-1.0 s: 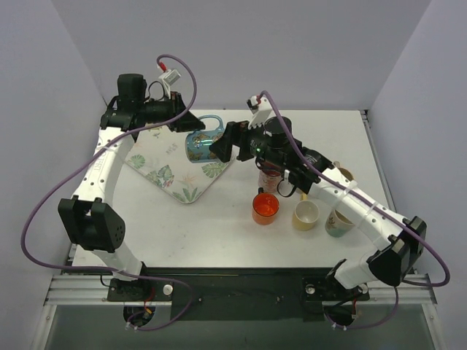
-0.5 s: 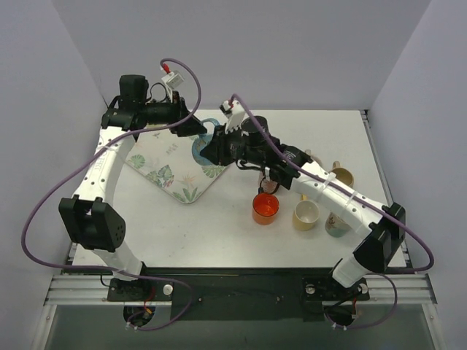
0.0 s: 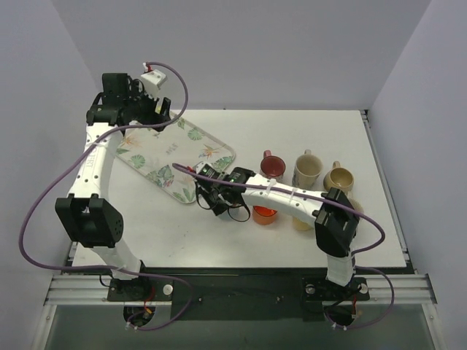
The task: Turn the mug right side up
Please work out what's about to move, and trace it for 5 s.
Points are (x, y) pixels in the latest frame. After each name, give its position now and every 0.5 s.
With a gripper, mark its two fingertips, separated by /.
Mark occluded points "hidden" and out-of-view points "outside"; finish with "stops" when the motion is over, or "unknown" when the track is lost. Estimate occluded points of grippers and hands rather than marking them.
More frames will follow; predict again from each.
pale yellow-green mug: hidden (155, 119) (154, 117) (151, 112) (147, 114) (155, 121) (174, 130) (192, 141) hidden (241, 168) (241, 168)
robot's left gripper: (152, 110)/(171, 121) (147, 99)/(162, 116) (169, 102)/(170, 123) (165, 108)/(163, 125) (161, 111)/(161, 111) (161, 110)/(161, 111) (165, 105)/(166, 105) (204, 121)/(204, 121) (201, 121)/(213, 130) (153, 121)/(173, 128) (151, 128)/(172, 136)
robot's right gripper: (215, 210)/(216, 209) (218, 218)/(219, 217) (210, 217)/(226, 204) (213, 205)/(231, 192) (216, 204)/(235, 192) (224, 205)/(242, 193) (219, 180)/(242, 169) (192, 142)/(211, 135) (200, 149)/(202, 148) (225, 163)/(227, 163) (232, 171)/(233, 171)

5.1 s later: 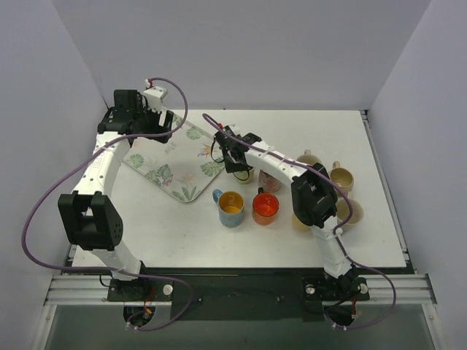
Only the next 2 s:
robot's left gripper: (150, 126)/(172, 134) (151, 131)/(172, 139) (145, 143)/(168, 146) (137, 175)/(160, 173) (136, 175)/(159, 172)
robot's right gripper: (231, 171)/(233, 171) (216, 171)/(237, 165) (276, 144)/(303, 142) (331, 174)/(356, 182) (331, 177)/(356, 185)

